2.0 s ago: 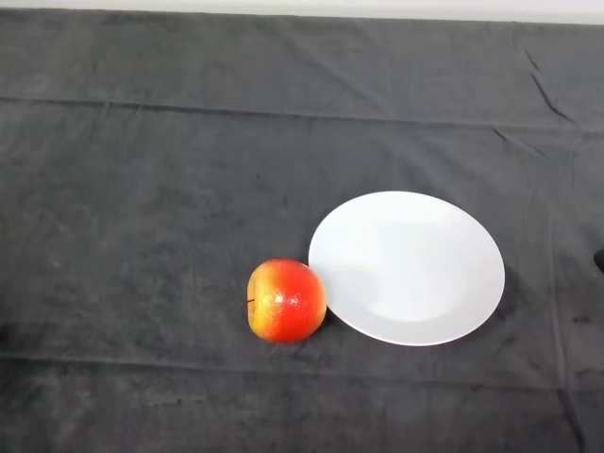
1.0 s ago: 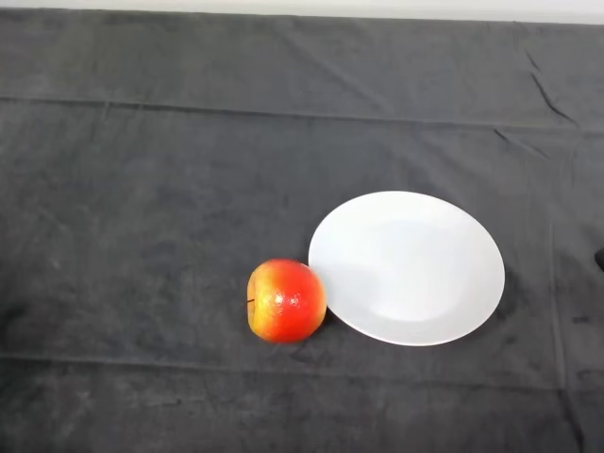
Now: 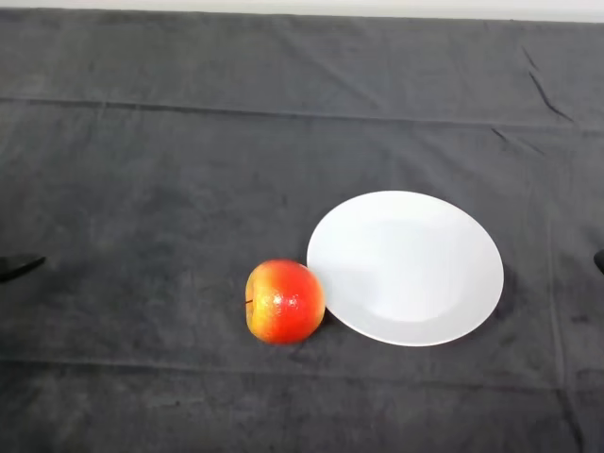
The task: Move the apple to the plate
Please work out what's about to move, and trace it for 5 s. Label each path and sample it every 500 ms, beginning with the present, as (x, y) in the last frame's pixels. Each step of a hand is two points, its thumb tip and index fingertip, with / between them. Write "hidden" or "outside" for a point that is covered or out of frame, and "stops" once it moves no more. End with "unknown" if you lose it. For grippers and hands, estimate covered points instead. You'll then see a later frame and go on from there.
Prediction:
red and yellow apple: (287, 301) (287, 301) (287, 301) (287, 301) (287, 301) (287, 301) (289, 295) (291, 289) (283, 275) (293, 238) (321, 226)
left robot hand: (43, 259)/(0, 104) (124, 232)/(0, 52) (211, 257)/(88, 50) (278, 296)/(198, 79) (302, 346)/(254, 140) (302, 362)/(268, 168) (312, 348)/(312, 240) (318, 340)/(328, 244) (310, 327)/(323, 230) (316, 293)/(331, 193) (344, 279)/(359, 181)

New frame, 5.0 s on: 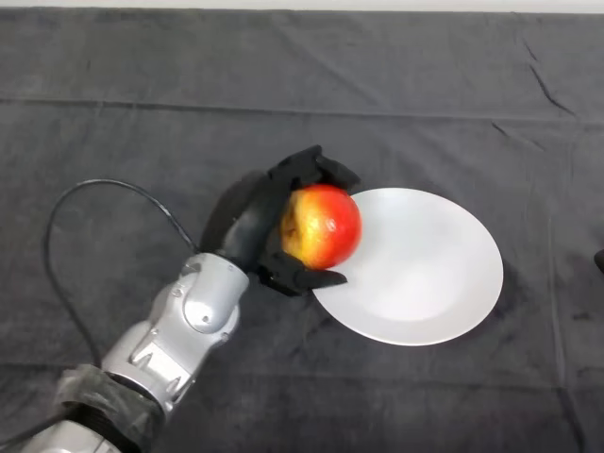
red and yellow apple: (321, 226) (363, 231) (383, 256) (388, 258) (432, 229) (428, 238) (448, 274) (413, 243) (403, 252) (454, 257) (462, 238)
left robot hand: (344, 279)/(359, 181) (384, 287)/(407, 188) (401, 312)/(429, 216) (404, 316)/(433, 210) (399, 327)/(411, 144) (374, 306)/(384, 109) (293, 224)/(247, 16) (194, 212)/(80, 11) (99, 201)/(0, 19) (6, 200)/(0, 38) outside

